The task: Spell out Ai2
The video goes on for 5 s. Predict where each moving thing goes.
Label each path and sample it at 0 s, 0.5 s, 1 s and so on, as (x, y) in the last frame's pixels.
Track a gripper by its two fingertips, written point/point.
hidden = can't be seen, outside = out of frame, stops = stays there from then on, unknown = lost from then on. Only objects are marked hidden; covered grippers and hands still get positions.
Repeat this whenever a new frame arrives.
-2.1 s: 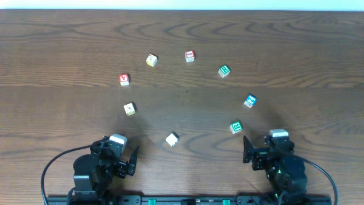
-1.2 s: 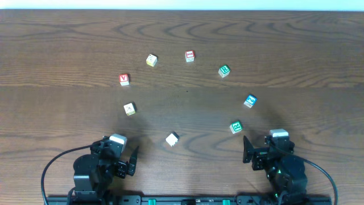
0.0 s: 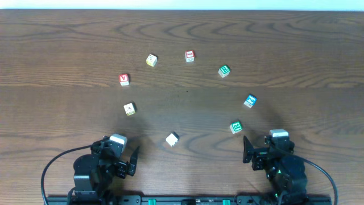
robot's left gripper: (112, 138)/(138, 148) (130, 138)/(152, 153) (133, 119)/(154, 132) (155, 69)/(177, 79) (179, 24)/(202, 31) (181, 34)/(203, 39) (178, 39)/(201, 40) (183, 55)/(207, 53) (181, 55)/(202, 51) (181, 59)/(200, 54) (184, 59)/(198, 55)

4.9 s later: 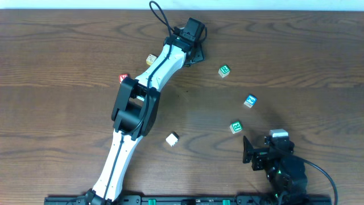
robot's left gripper: (183, 59)/(198, 55) (184, 57)/(197, 54) (185, 57)/(194, 55) (184, 57)/(191, 56) (183, 57)/(190, 59) (191, 75)/(195, 80) (194, 85)/(194, 91) (187, 85)/(187, 91) stops

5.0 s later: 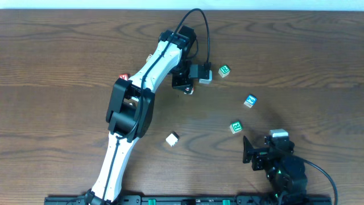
robot's left gripper: (189, 86)/(189, 92) (190, 84)/(189, 95) (190, 84)/(189, 94) (190, 86)/(189, 93) (189, 85)/(190, 92) (189, 81)/(190, 92) (188, 81)/(191, 90) (187, 75)/(193, 88) (165, 55)/(175, 74) (106, 53)/(123, 60) (112, 67)/(126, 66)

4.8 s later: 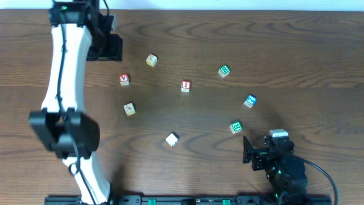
red letter A block: (124, 79) (124, 79) (124, 79) (125, 79) (131, 79) (156, 82) (172, 84) (173, 84) (169, 86) (162, 88) (166, 86)
robot's left gripper: (104, 58)/(121, 58) (116, 71)/(129, 69) (115, 79)/(130, 76) (122, 80)/(129, 79) (124, 80)/(130, 80) (160, 78)/(163, 83) (173, 82)/(172, 89) (175, 82)/(174, 88) (167, 85)/(165, 91) (164, 85)/(159, 90) (168, 82)/(163, 86)

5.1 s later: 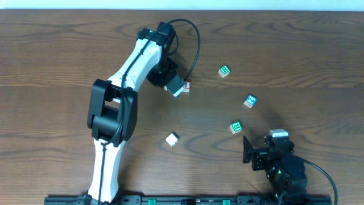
robot's left gripper: (169, 82)/(164, 86) (172, 83)/(167, 87) (172, 85)/(167, 89) (172, 85)/(167, 89) (174, 82)/(163, 91) (177, 75)/(160, 90) (163, 21)/(180, 46) (152, 57)/(181, 56) (157, 83)/(180, 69) (162, 93)/(180, 77) (166, 91)/(177, 82)

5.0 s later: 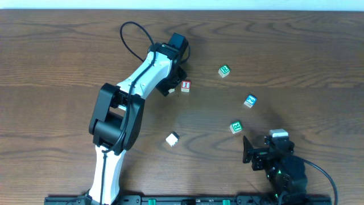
robot's left gripper: (166, 91)/(177, 82) (166, 89)/(173, 83) (166, 87)/(173, 83) (167, 84)/(174, 82) (167, 83)/(174, 83) (169, 86)/(175, 86) (169, 85)/(176, 86) (170, 84)/(177, 84) (168, 83)/(179, 83) (165, 69)/(179, 70) (151, 53)/(169, 52)

